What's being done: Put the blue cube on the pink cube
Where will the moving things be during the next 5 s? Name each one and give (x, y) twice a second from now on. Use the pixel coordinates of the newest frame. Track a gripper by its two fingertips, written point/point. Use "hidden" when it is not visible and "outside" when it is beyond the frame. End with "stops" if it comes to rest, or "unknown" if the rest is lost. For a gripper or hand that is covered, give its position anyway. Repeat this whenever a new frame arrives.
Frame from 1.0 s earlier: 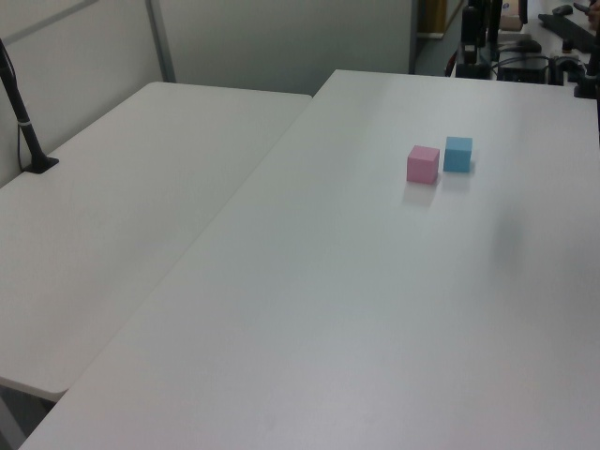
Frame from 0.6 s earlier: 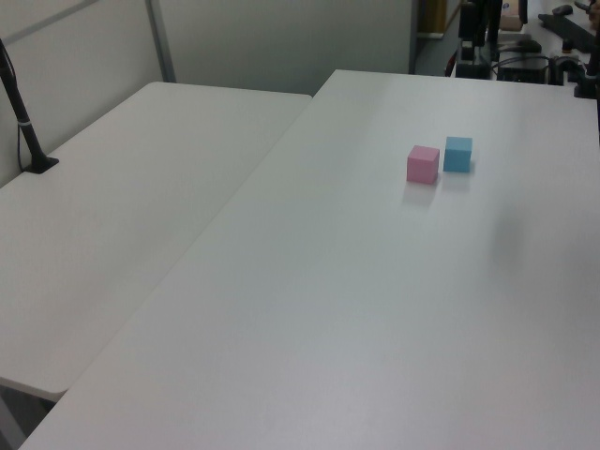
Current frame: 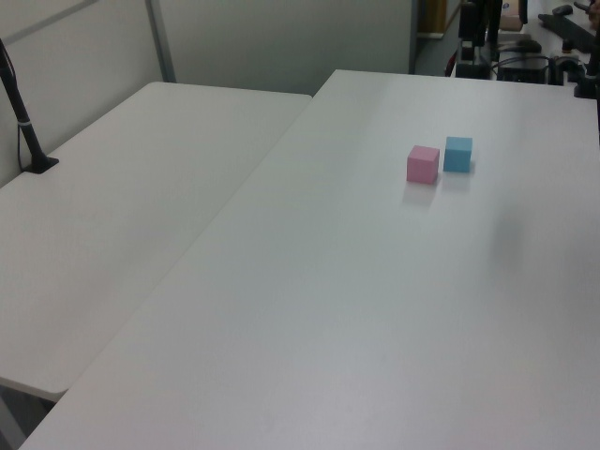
gripper: (478, 47)/(468, 60) (478, 47)/(468, 60) (478, 47)/(468, 60) (478, 47)/(468, 61) (478, 47)/(468, 61) (481, 48)/(472, 62) (500, 64)/(504, 79) (492, 96)/(497, 113) (472, 125)/(474, 140) (466, 139)/(468, 154) (466, 146)/(468, 157)

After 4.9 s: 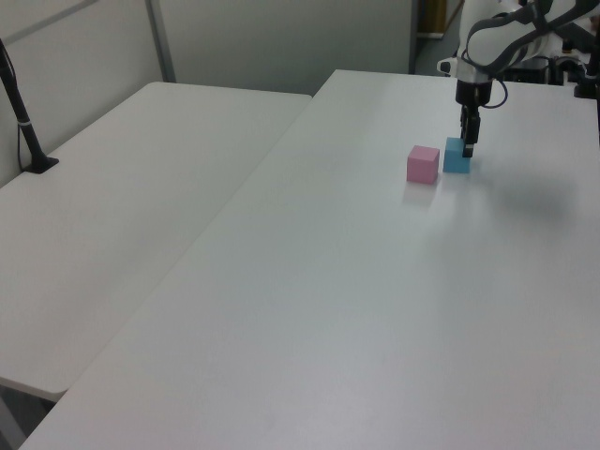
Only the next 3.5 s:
blue cube: (457, 156) (459, 145) (457, 118) (442, 120) (429, 137) (427, 142) stops
gripper: (466, 144)/(469, 157) (467, 137)/(469, 147) (475, 98)/(477, 105) (454, 108)/(452, 116) (440, 129)/(436, 138) (439, 129)/(433, 142) (445, 90)/(433, 105) (488, 30)/(470, 42)

